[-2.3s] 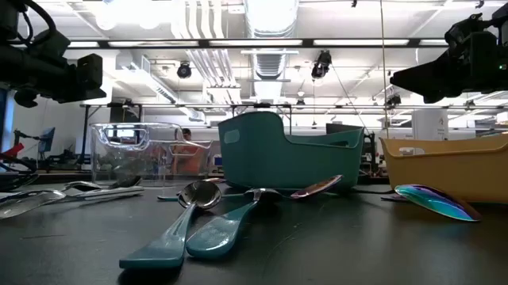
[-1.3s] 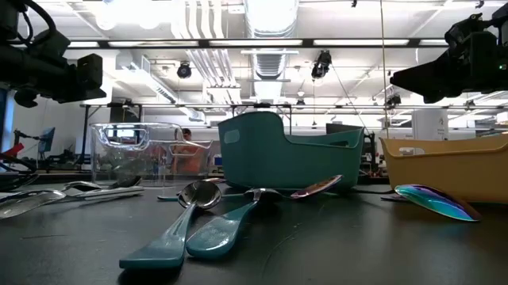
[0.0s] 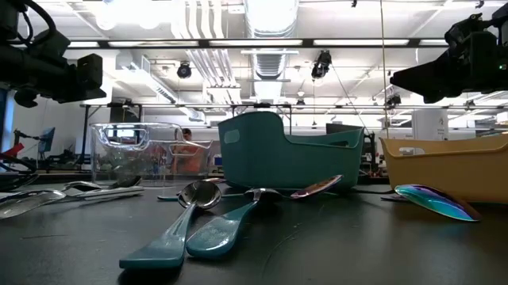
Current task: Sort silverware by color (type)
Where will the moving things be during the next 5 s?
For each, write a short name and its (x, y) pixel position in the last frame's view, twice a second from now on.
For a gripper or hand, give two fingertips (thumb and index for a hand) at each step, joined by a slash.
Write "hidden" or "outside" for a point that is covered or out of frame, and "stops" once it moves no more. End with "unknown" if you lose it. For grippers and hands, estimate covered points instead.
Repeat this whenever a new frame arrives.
left gripper: (106, 95)/(102, 93) (114, 86)/(110, 84) (128, 47)/(124, 45) (148, 24)/(144, 21) (172, 22)/(167, 19) (196, 20)/(191, 16) (193, 16)/(188, 12) (171, 9)/(167, 6) (150, 2)/(145, 0) (151, 6)/(147, 3) (151, 7)/(147, 3)
right gripper: (390, 81)/(394, 74) (390, 73)/(394, 60) (377, 63)/(381, 50) (357, 62)/(360, 49) (336, 63)/(338, 49) (316, 64)/(316, 50) (308, 74)/(304, 59) (310, 89)/(300, 74) (312, 105)/(295, 89) (282, 83)/(264, 63) (224, 35)/(224, 11)

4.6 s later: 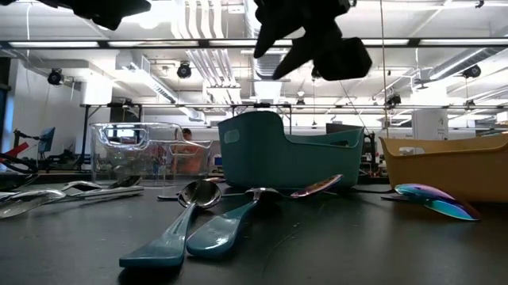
teal-handled spoon: (175, 227) (175, 227) (175, 227) (175, 227) (175, 227) (175, 227) (175, 227) (175, 227) (175, 227) (174, 227) (157, 225)
left gripper: (151, 7)/(147, 3) (151, 7)/(147, 3) (146, 5)/(142, 2) (141, 2)/(137, 1) (136, 0)/(132, 0) (138, 0)/(133, 0) stops
right gripper: (273, 78)/(256, 57) (212, 24)/(216, 0) (230, 56)/(232, 38) (248, 89)/(247, 75) (267, 121)/(263, 113) (264, 141)/(248, 132) (260, 160)/(233, 152) (258, 179)/(222, 170) (257, 193)/(227, 185) (267, 217)/(238, 208) (266, 219)/(248, 210)

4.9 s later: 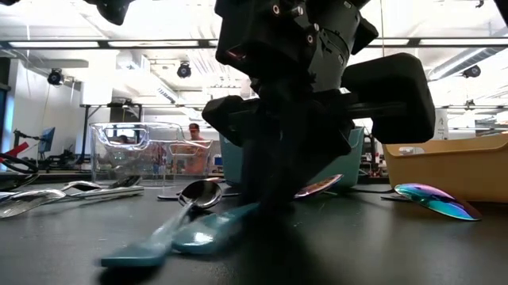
teal-handled spoon: (227, 222) (227, 212) (284, 65) hidden hidden hidden hidden hidden hidden (389, 27) (408, 62)
teal-handled spoon: (167, 227) (118, 215) stops
left gripper: (141, 0)/(136, 0) (144, 0)/(139, 0) (153, 0)/(146, 0) (165, 0)/(155, 0) (175, 0)/(163, 0) (179, 0)/(165, 0) outside outside outside outside outside
right gripper: (266, 219)/(246, 209) (264, 219)/(256, 212) (259, 51)/(251, 41) outside outside outside outside outside outside (383, 29)/(382, 23) (415, 67)/(412, 62)
hand on the left: outside outside (182, 146)/(185, 149) (181, 145)/(185, 148) (178, 142)/(183, 145) (181, 133)/(187, 136) outside outside outside (287, 112)/(294, 116) (329, 104)/(341, 105)
hand on the right: outside outside (188, 146)/(186, 149) (188, 145)/(185, 148) (186, 141)/(183, 145) (188, 132)/(184, 136) outside outside outside (291, 112)/(295, 119) (333, 105)/(337, 110)

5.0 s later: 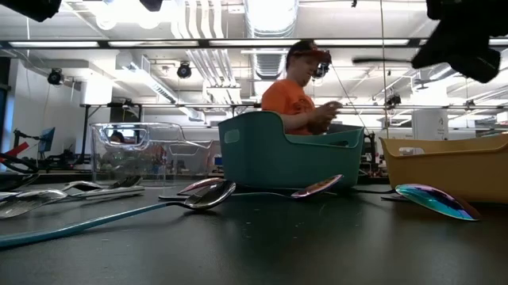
teal-handled spoon: (408, 62) (447, 90) (478, 116) (474, 132) (465, 136) (456, 138) hidden hidden hidden hidden hidden
right gripper: (415, 67)/(412, 62) (467, 87)/(465, 82) (506, 107)/(505, 102) (500, 127)/(495, 123) (492, 133)/(487, 129) (484, 135)/(478, 131) (473, 135)/(465, 131) (458, 116)/(448, 113) (430, 94)/(420, 91) (358, 60)/(351, 54) (315, 33)/(310, 25)
hand on the left: (329, 104)/(341, 105) (376, 103)/(388, 103) (415, 101)/(428, 100) (426, 96)/(438, 96) (420, 98)/(432, 101) (407, 103)/(420, 109) (375, 97)/(390, 105) (369, 100)/(384, 107) (365, 102)/(381, 109) (370, 101)/(386, 110) (371, 102)/(388, 111)
hand on the right: (333, 105)/(337, 110) (378, 105)/(384, 109) (418, 103)/(424, 108) (429, 98)/(435, 104) (429, 99)/(429, 106) (426, 101)/(419, 109) (403, 97)/(393, 105) (392, 100)/(382, 107) (384, 102)/(374, 110) (390, 104)/(380, 112) (391, 104)/(381, 111)

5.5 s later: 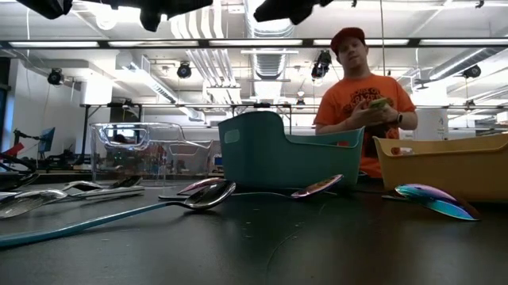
left gripper: (213, 2)/(206, 0) (203, 1)/(197, 0) (195, 0)/(189, 0) (184, 17)/(182, 13) (126, 56)/(126, 50) (56, 90)/(47, 88) (57, 126)/(48, 126) (71, 149)/(56, 151) (69, 165)/(47, 169) (74, 170)/(51, 171) (79, 174)/(54, 172)
right gripper: (259, 21)/(254, 15) (306, 14)/(303, 8) (351, 7)/(349, 1) (364, 0)/(362, 0) (356, 0)/(356, 0) stops
hand on the left: (364, 101)/(381, 110) (368, 100)/(384, 107) (371, 100)/(386, 105) (373, 101)/(385, 106) (375, 101)/(387, 106) (375, 101)/(386, 106) (376, 100)/(387, 106) stops

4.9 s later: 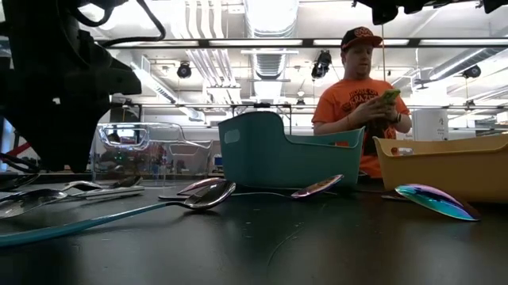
silver utensil: (83, 188) (83, 188) (83, 188) (84, 188) (86, 188) hidden hidden hidden hidden hidden (240, 12)
left gripper: (79, 173)/(54, 172) (74, 186)/(51, 184) (72, 194)/(51, 192) (70, 195)/(58, 194) (68, 196)/(60, 194) outside outside outside outside outside (230, 0)/(222, 0)
right gripper: (353, 0)/(354, 0) (353, 0)/(354, 0) (353, 0)/(354, 0) (353, 0)/(354, 0) (353, 0)/(354, 0) (348, 0)/(349, 0) (342, 0)/(343, 0) (337, 0)/(338, 0) outside outside (294, 2)/(292, 0)
hand on the left: (378, 97)/(389, 103) (378, 98)/(390, 104) (380, 99)/(391, 105) (380, 100)/(392, 105) (380, 98)/(392, 103) (376, 98)/(388, 104) (370, 98)/(383, 105) (363, 98)/(377, 106) (347, 103)/(366, 106) (331, 108)/(350, 110) (319, 112)/(335, 117)
hand on the right: (392, 100)/(383, 108) (393, 101)/(384, 109) (394, 101)/(385, 109) (395, 102)/(386, 110) (395, 101)/(385, 109) (391, 101)/(381, 109) (387, 100)/(377, 109) (381, 97)/(373, 105) (372, 87)/(371, 85) (356, 73)/(361, 65) (341, 60)/(345, 54)

